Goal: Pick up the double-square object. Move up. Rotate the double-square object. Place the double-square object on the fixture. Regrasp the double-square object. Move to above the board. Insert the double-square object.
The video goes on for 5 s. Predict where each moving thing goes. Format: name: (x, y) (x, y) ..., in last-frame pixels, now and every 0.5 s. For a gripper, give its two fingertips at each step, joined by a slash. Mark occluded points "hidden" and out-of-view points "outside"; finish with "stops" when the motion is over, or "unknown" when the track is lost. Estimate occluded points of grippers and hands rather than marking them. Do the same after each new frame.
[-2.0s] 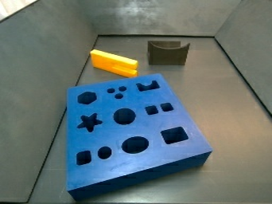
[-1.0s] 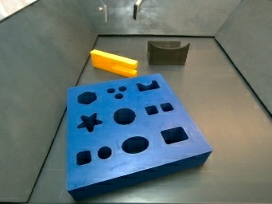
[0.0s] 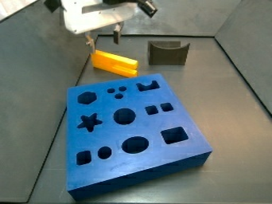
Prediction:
yellow double-square peg: (114, 63) (114, 63) (114, 63) (114, 63) (115, 63) (114, 58) (115, 49) (118, 42) (120, 38) (119, 37) (115, 38)
gripper: (116, 45)/(95, 54) (113, 53)/(95, 63) (108, 62)/(101, 67) (109, 61)/(101, 66) (109, 61)/(102, 66) (109, 57)/(101, 62) (108, 46)/(100, 51) (113, 40)/(106, 44) (116, 35)/(109, 38) (117, 35)/(109, 38) (118, 36)/(108, 37)

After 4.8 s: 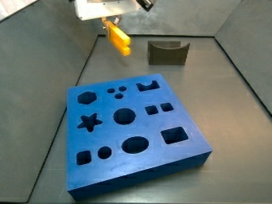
yellow double-square peg: (117, 37) (113, 38) (108, 38) (103, 37) (101, 36) (99, 34) (100, 32) (101, 31) (105, 30) (108, 30) (110, 30)
gripper: (118, 35)/(108, 37) (118, 36)/(108, 37) (118, 37)/(108, 36) (117, 37)/(109, 35) (116, 38)/(110, 35) (115, 39)/(111, 34) (113, 39)/(113, 34) (111, 39)/(115, 34) (110, 38)/(116, 34) (108, 38)/(118, 35) (108, 37)/(118, 36)

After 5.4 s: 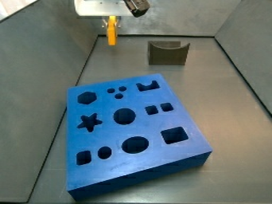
yellow double-square peg: (112, 29) (112, 33) (112, 40) stops
gripper: (108, 36)/(118, 36) (107, 40)/(118, 40) (108, 47)/(118, 47) (108, 48)/(118, 49) (108, 48)/(118, 49) (102, 46)/(125, 45) (101, 36)/(125, 36) (100, 28)/(124, 27) (101, 33)/(122, 29) (103, 35)/(120, 28) (106, 36)/(117, 27)

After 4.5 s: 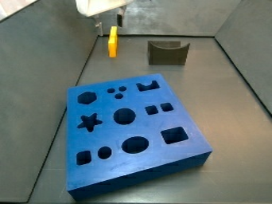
gripper: (103, 35)/(120, 28) (106, 36)/(117, 27) (110, 36)/(113, 26) (115, 36)/(109, 27) (119, 35)/(105, 27) (122, 34)/(102, 28) (124, 32)/(100, 30) (124, 32)/(100, 31) (123, 40)/(100, 39) (123, 46)/(101, 45) (124, 50)/(101, 48)

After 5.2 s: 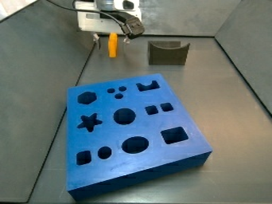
yellow double-square peg: (113, 42) (112, 42) (112, 36) (112, 28) (111, 20) (110, 10) (108, 3) (111, 0) (118, 1) (126, 1) (134, 2)
gripper: (124, 51)/(102, 50) (119, 53)/(106, 52) (118, 47)/(108, 46) (118, 39)/(107, 38) (118, 30)/(107, 30) (117, 20)/(106, 20) (116, 8)/(104, 8) (118, 1)/(106, 1) (126, 3)/(114, 3) (134, 5)/(122, 5) (142, 6)/(129, 7)

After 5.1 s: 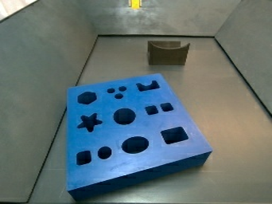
yellow double-square peg: (135, 2) (141, 5) (147, 7) (153, 10) (159, 13) (163, 15) (165, 21) (166, 29) (167, 34) (168, 37) (168, 37)
gripper: (143, 7)/(130, 7) (150, 8)/(136, 8) (157, 8)/(142, 8) (163, 7)/(148, 7) (171, 7)/(156, 7) (177, 7)/(162, 7) (177, 18)/(163, 18) (177, 37)/(164, 37) (178, 39)/(165, 39) (187, 34)/(159, 33) (191, 14)/(161, 13)

